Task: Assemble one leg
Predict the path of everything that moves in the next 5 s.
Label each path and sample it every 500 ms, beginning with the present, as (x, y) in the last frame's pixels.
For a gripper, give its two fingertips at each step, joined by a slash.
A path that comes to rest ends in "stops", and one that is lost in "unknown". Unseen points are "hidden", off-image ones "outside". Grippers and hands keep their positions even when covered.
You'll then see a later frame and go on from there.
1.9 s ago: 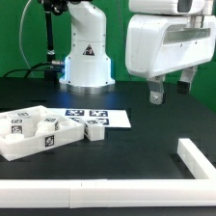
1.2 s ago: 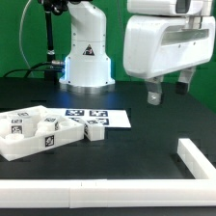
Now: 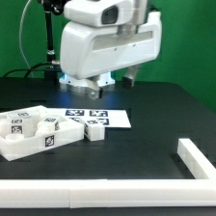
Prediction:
white square tabletop: (30, 131) (30, 131) (30, 131) (30, 131) (30, 131) (29, 131) (27, 131) (27, 131) (27, 131) (31, 132) (35, 132)
white table leg: (48, 126) (48, 126) (48, 126) (48, 126) (48, 126) (47, 126) (45, 126) (41, 126) (40, 126) (44, 126) (48, 126)
white table leg: (16, 128) (16, 128) (16, 128) (16, 128) (16, 128) (15, 127) (14, 127) (14, 127) (14, 127) (17, 127) (21, 127)
gripper: (98, 96)/(123, 88) (90, 95)/(114, 87) (88, 98)/(112, 90) (75, 107)/(98, 99) (62, 116)/(86, 106) (67, 116)/(91, 107) (62, 119)/(85, 109) (54, 120)/(78, 110) (54, 123)/(77, 113) (62, 119)/(70, 116) (65, 118)/(67, 117)

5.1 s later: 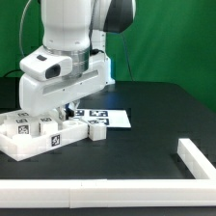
white square tabletop: (35, 132) (40, 117) (78, 129) (87, 144) (88, 145) (105, 145) (126, 144) (128, 156) stops
white table leg: (48, 126) (49, 109) (87, 119) (101, 134) (102, 138) (126, 139) (153, 140) (142, 144) (142, 144) (143, 144) (144, 144)
white table leg: (21, 127) (22, 116) (59, 128) (70, 140) (72, 141) (95, 145) (123, 149) (136, 161) stops
white table leg: (26, 120) (22, 111) (55, 123) (65, 132) (67, 133) (87, 136) (110, 140) (104, 150) stops
gripper: (65, 118)/(67, 117) (66, 94)/(67, 94) (102, 99)/(104, 98) (120, 117)/(122, 116) (122, 118)/(123, 117) (142, 112)/(143, 111) (148, 113)/(149, 112) (149, 118)/(149, 118) (149, 121)/(148, 116) (140, 134)/(142, 120) (147, 133)/(149, 118)

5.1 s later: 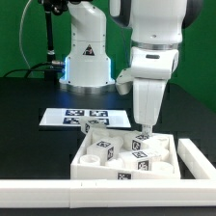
white square tabletop: (128, 156) (127, 156) (128, 157) (119, 156) (113, 153) (132, 157) (137, 159) (144, 160) (146, 161) stops
white table leg: (93, 128) (93, 128) (93, 128) (93, 125) (93, 117) (95, 112) stops
white table leg: (144, 144) (142, 145) (133, 146) (130, 145) (136, 144) (151, 150) (155, 150) (158, 152) (159, 153) stops
white table leg: (136, 161) (135, 161) (134, 162) (131, 159) (127, 157) (140, 163) (145, 164) (151, 167) (157, 168) stops
white table leg: (104, 150) (103, 150) (99, 152) (97, 150) (99, 144) (108, 149) (112, 151) (115, 154) (118, 155) stops
gripper: (149, 132)/(152, 118) (155, 132)/(158, 118) (134, 139)/(140, 124) (133, 136)/(137, 128) (135, 133)/(135, 131) (143, 138)/(143, 136) (150, 137)/(150, 136) (150, 139)/(150, 138) (151, 142)/(148, 135) (144, 121)/(141, 107) (140, 114)/(138, 100)

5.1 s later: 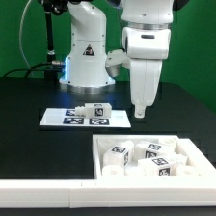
white table leg: (95, 111) (95, 111) (95, 111) (95, 111) (95, 111) (94, 113) (93, 114) (110, 117) (126, 115) (130, 117) (130, 121)
gripper: (140, 114)/(138, 100) (122, 103)/(118, 92) (116, 101)/(114, 90) (111, 108)/(109, 97) (101, 118)/(101, 106) (99, 120)/(100, 111) (99, 119)/(100, 113) (113, 123)/(120, 118) (117, 122)/(125, 117) (127, 126)/(138, 122) (123, 127)/(134, 124)

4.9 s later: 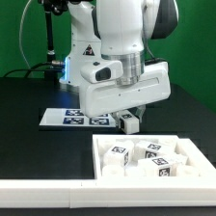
white table leg: (127, 121) (142, 121) (144, 123) (144, 125) (144, 125) (144, 125) (144, 125) (145, 125) (146, 125) hidden hidden
gripper: (123, 127)/(134, 124) (137, 127)/(150, 125) (136, 128)/(153, 126) (131, 129)/(159, 125) (135, 123)/(165, 121) (131, 118)/(161, 117) (135, 120)/(165, 119) (135, 123)/(166, 123) (142, 123)/(160, 123) (151, 123)/(151, 123) (152, 112)/(152, 112)

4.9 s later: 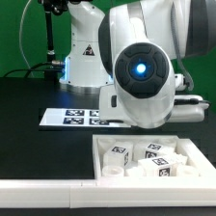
white table leg: hidden hidden hidden (128, 115) (128, 115) (128, 115) (129, 116) (136, 115) (137, 105) (139, 102) (143, 102)
gripper: (152, 118)/(152, 118) (154, 108)/(154, 108) (148, 110)/(159, 110) (127, 105)/(156, 104) (124, 108)/(153, 105) (118, 110)/(145, 108) (121, 113)/(146, 110) (128, 112)/(139, 111) (129, 103)/(140, 98) (129, 103)/(140, 98) (137, 102)/(146, 95)

